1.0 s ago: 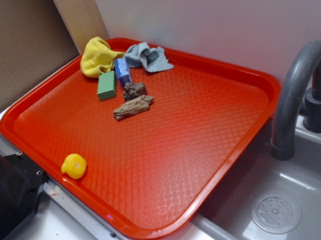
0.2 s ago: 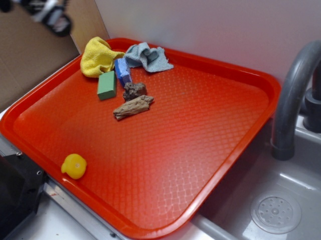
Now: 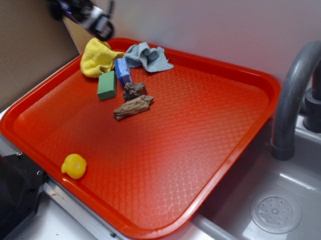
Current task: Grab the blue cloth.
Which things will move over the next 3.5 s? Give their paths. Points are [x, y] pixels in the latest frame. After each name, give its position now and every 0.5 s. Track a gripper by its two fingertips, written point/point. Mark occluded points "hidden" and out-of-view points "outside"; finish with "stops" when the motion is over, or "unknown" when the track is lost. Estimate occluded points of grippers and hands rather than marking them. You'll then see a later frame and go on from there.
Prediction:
light blue cloth: [148, 58] [148, 58] [148, 58] [149, 59] [149, 59] [140, 57] [130, 55] [95, 24]
blue sponge: [123, 72] [123, 72] [123, 72] [123, 72] [123, 72] [120, 74] [117, 76] [122, 75]
robot's right gripper: [79, 15]/[99, 27] [94, 18]/[115, 29] [101, 22]/[123, 31] [132, 37]/[158, 43] [145, 50]/[169, 57] [146, 53]/[159, 56] [136, 49]/[144, 50] [97, 7]/[104, 8]

